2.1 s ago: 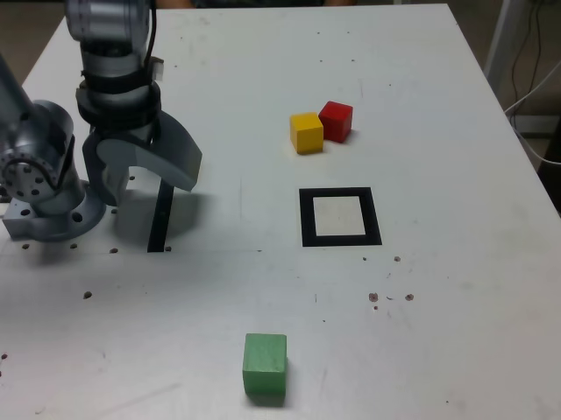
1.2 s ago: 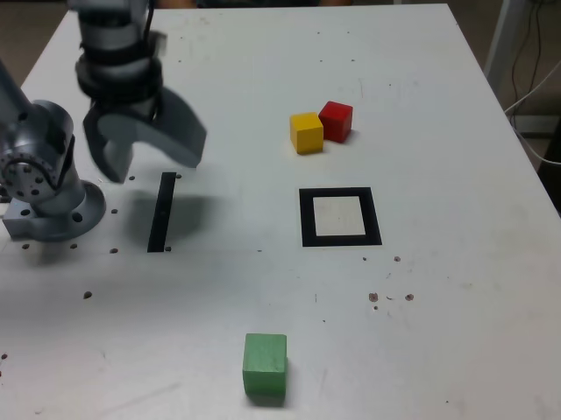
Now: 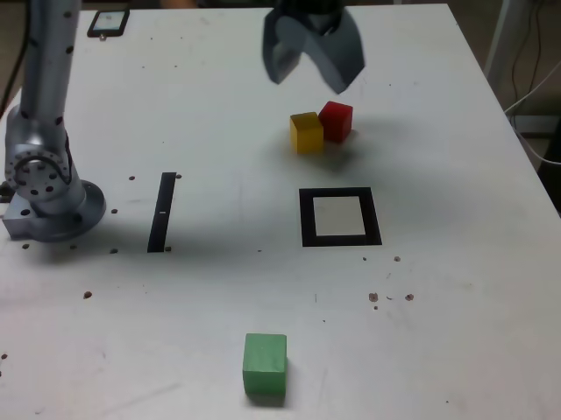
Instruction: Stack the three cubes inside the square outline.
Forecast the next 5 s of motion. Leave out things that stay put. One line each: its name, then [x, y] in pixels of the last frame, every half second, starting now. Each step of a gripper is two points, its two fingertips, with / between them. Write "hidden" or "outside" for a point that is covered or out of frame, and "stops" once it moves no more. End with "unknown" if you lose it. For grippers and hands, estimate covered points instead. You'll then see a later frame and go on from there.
red cube: [336, 122] [335, 122] [335, 123] [335, 123] [333, 123] [330, 112] [325, 98] [317, 92] [318, 154] [334, 191] [337, 202]
gripper: [351, 104]/[295, 73] [369, 120]/[317, 92] [364, 146]/[311, 120] [356, 136]/[319, 119] [353, 132]/[324, 120] [348, 136]/[322, 125] [355, 100]/[329, 90] [334, 110]/[305, 98] [342, 175]/[310, 166] [357, 210]/[325, 202] [357, 205]/[326, 198]

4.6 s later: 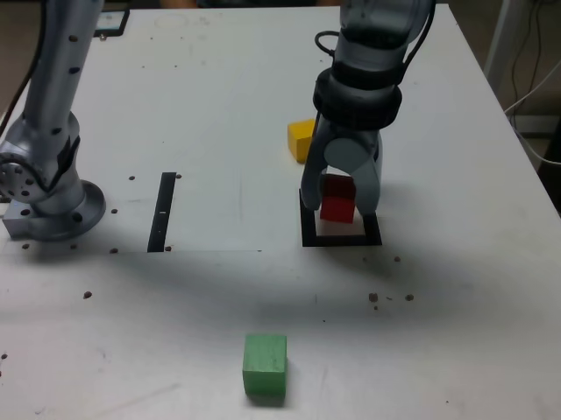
red cube: [337, 199] [336, 203] [335, 207] stops
yellow cube: [305, 142] [305, 142] [305, 142] [305, 142] [305, 142] [305, 142] [305, 142] [305, 143] [305, 144] [302, 133] [315, 152]
gripper: [359, 210]/[327, 203] [356, 204]/[325, 197] [358, 217]/[318, 208] [385, 226]/[318, 210] [378, 172]/[302, 163] [340, 107]/[271, 107] [346, 148]/[284, 146] [321, 151]/[286, 150] [314, 158]/[288, 157] [304, 140]/[292, 140] [324, 136]/[312, 135]

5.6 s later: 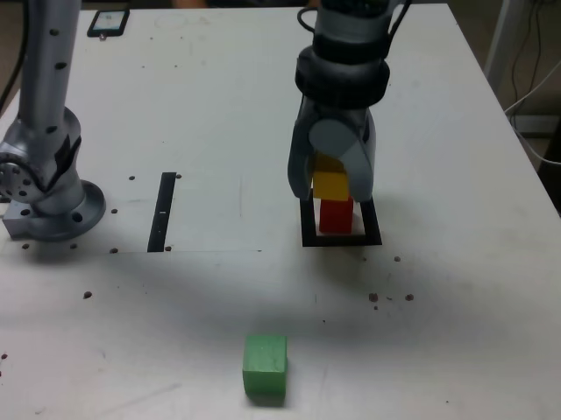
yellow cube: [330, 176] [331, 184] [331, 188] [336, 187] stops
green cube: [265, 364] [265, 364] [265, 364] [265, 364] [265, 364] [265, 364] [265, 364] [265, 364] [265, 364] [261, 362] [256, 337]
gripper: [330, 194]/[316, 191] [337, 203]/[317, 199] [375, 214]/[313, 201] [395, 213]/[315, 197] [373, 189]/[290, 175] [306, 252]/[213, 231] [313, 362]/[214, 334] [305, 394]/[218, 366] [294, 383]/[247, 372] [271, 365]/[250, 360] [266, 341]/[250, 337]

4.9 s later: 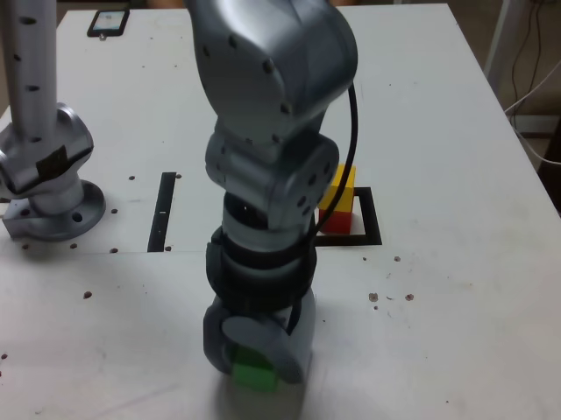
green cube: [256, 360] [265, 269] [309, 172] [346, 148] [334, 149] [331, 152] [333, 156] [334, 160] stops
gripper: [263, 358]/[247, 354] [271, 270]/[256, 265] [316, 172]/[304, 169] [351, 151]/[339, 148] [332, 157]/[321, 154] [337, 161]/[318, 156] [359, 175]/[320, 164] [387, 185]/[316, 164] [387, 170]/[306, 147] [300, 137]/[216, 115] [201, 167]/[121, 137]

